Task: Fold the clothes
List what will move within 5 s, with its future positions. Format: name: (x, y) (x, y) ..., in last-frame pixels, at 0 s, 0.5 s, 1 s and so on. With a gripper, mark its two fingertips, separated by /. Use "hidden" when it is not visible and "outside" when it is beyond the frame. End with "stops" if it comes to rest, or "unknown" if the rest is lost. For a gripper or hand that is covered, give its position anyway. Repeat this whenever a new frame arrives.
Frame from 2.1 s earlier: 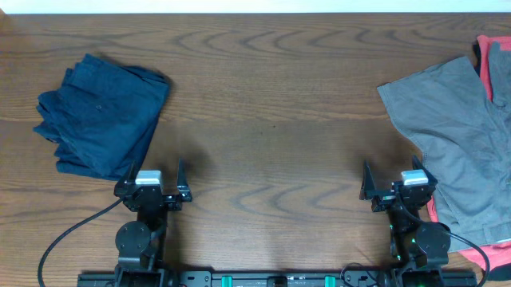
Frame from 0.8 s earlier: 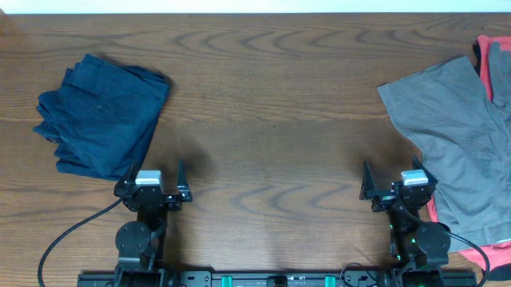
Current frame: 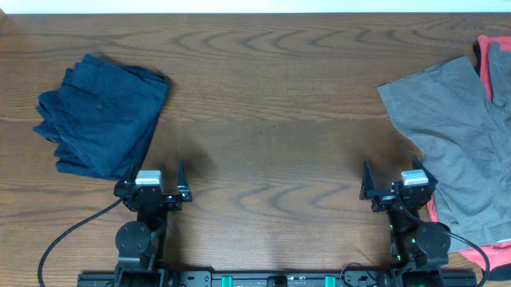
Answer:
grey shorts: (467, 140) (467, 140) (467, 140) (467, 140) (467, 140) (467, 140) (467, 140) (446, 133) (413, 123) (401, 122) (399, 121)
red printed shirt: (493, 155) (493, 155) (493, 155) (493, 155) (493, 155) (493, 155) (493, 155) (484, 160) (471, 167) stops
robot's left gripper: (137, 162)/(180, 161) (137, 162)/(180, 161) (138, 162)/(180, 161) (148, 166)/(188, 166) (166, 172)/(205, 173) (173, 176)/(210, 177) (173, 176)/(210, 177) (173, 174)/(210, 175) (173, 164)/(210, 166) (175, 162)/(211, 158) (224, 172)/(254, 164)
robot's right gripper: (365, 162)/(410, 157) (365, 162)/(410, 157) (366, 162)/(410, 157) (369, 163)/(413, 161) (370, 133)/(414, 130) (393, 129)/(431, 127) (405, 138)/(429, 136) (409, 119)/(409, 119) (281, 75)/(304, 68) (340, 109)/(383, 110) (422, 142)/(462, 166)

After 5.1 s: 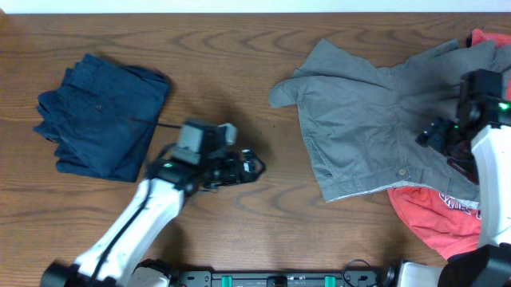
grey shorts: (399, 121) (399, 121) (399, 121) (338, 121) (276, 121) (259, 122) (259, 122) (259, 136) (260, 150) stops
red printed shirt: (469, 167) (469, 167) (469, 167) (463, 166) (456, 164) (455, 163) (455, 163) (464, 160) (475, 156) stops
robot's left gripper: (237, 174)/(267, 167) (303, 182)/(332, 185) (334, 186)/(348, 185) (306, 179)/(306, 178) (180, 137)/(183, 134) (189, 181)/(215, 160) (246, 189)/(278, 183) (270, 213)/(302, 209) (221, 268)/(259, 264) (217, 253)/(254, 247) (216, 253)/(253, 247)
robot's right gripper: (430, 146)/(469, 173) (437, 150)/(475, 179) (436, 150)/(474, 178) (436, 148)/(474, 177) (432, 144)/(469, 170) (406, 163)/(406, 163) (369, 176)/(369, 177) (381, 175)/(387, 180) (458, 183)/(462, 192) (398, 153)/(417, 169) (388, 166)/(388, 166)

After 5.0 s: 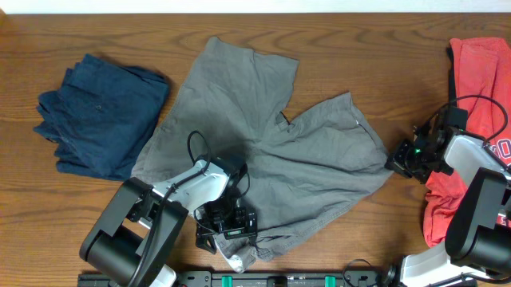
grey shorts: (260, 153) (262, 155) (281, 159) (305, 158) (302, 147) (295, 142) (295, 142) (295, 142) (293, 142) (286, 141) (280, 137)
robot's left gripper: (216, 253)/(253, 247) (224, 226)/(260, 215) (202, 189)/(232, 167) (219, 153)/(228, 146) (203, 106)/(212, 101) (208, 155)/(224, 147) (222, 211)/(243, 199) (246, 256)/(265, 233) (248, 252)/(258, 234) (222, 234)/(223, 234) (220, 222)/(221, 221)
robot's right gripper: (388, 166)/(388, 166) (397, 160)/(397, 160) (420, 186)/(420, 186) (430, 192)/(430, 192) (416, 183)/(416, 183) (406, 173)/(406, 173) (407, 174)/(407, 174) (407, 175)/(407, 175) (407, 176)/(407, 176) (407, 181)/(407, 181) (436, 142)/(436, 142)

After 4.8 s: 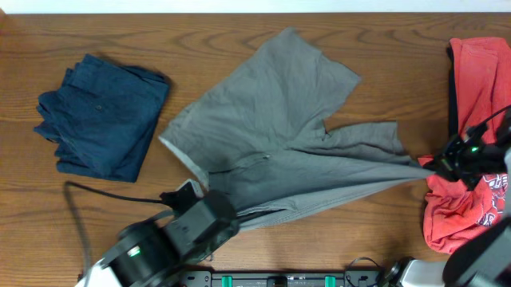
grey shorts: (279, 141) (281, 132) (270, 130) (261, 130) (258, 130) (258, 130) (270, 131) (302, 133) (308, 133) (314, 132) (302, 142)
robot's left gripper: (224, 224)/(224, 224) (199, 198)/(200, 197) (176, 163)/(176, 162) (166, 156)/(166, 155) (146, 174)/(156, 144) (162, 205)/(177, 174) (161, 181)/(177, 146) (175, 184)/(197, 154) (200, 180)/(229, 159) (222, 161)/(230, 155) (208, 182)/(209, 181)
robot's right gripper: (428, 166)/(428, 166) (407, 83)/(407, 83) (361, 59)/(361, 59) (328, 53)/(329, 53) (309, 66)/(338, 64) (313, 90)/(331, 89) (319, 110)/(334, 110) (366, 130)/(382, 133) (368, 100)/(393, 106) (360, 104)/(384, 109) (333, 112)/(337, 112)

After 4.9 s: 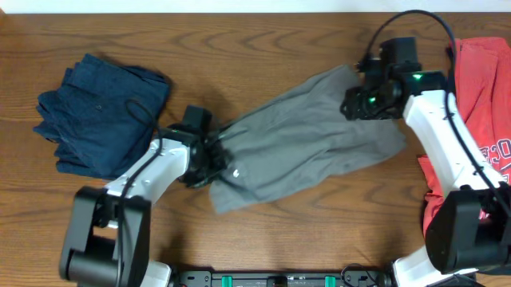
grey shorts: (305, 140) (287, 153) (262, 161) (262, 161) (275, 156) (290, 158) (293, 161) (295, 163) (295, 163) (299, 163) (302, 162)
robot's left gripper: (215, 178)/(215, 178) (202, 154)/(203, 154) (201, 146)/(202, 145) (202, 144)/(203, 143) (244, 136)/(245, 135) (307, 149)/(308, 149) (311, 148)/(330, 139) (235, 99)/(252, 88) (232, 123)/(248, 113) (223, 179)/(237, 172) (222, 192)/(231, 189)
robot's right gripper: (340, 110)/(353, 109) (279, 148)/(279, 148) (229, 180)/(232, 178) (317, 138)/(322, 137) (329, 161)/(333, 161) (328, 161)/(333, 161) (330, 165)/(336, 165) (361, 120)/(370, 121) (311, 176)/(320, 175) (318, 178)/(331, 180) (330, 136)/(351, 138)

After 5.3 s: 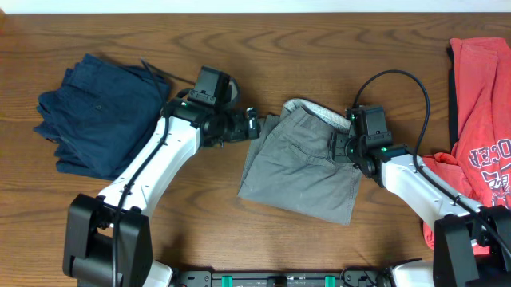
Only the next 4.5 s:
grey shorts: (302, 162) (302, 162) (314, 169) (279, 133) (209, 105) (140, 104) (99, 104) (99, 104) (95, 106) (93, 109)
folded navy garment: (102, 118) (102, 118) (102, 118) (102, 118) (98, 122) (92, 128) (88, 132) (88, 132) (86, 133) (84, 136)
robot's left gripper: (227, 133)/(261, 127) (255, 137)/(283, 133) (291, 146)/(298, 146) (265, 126)/(267, 126) (107, 64)/(109, 63) (62, 107)/(64, 105) (44, 119)/(57, 86) (38, 88)/(42, 78) (50, 127)/(53, 116) (44, 118)/(52, 87)
robot's right gripper: (330, 143)/(352, 145) (330, 146)/(353, 147) (329, 146)/(353, 148) (343, 144)/(371, 148) (364, 135)/(396, 142) (364, 140)/(395, 147) (364, 141)/(396, 148) stops

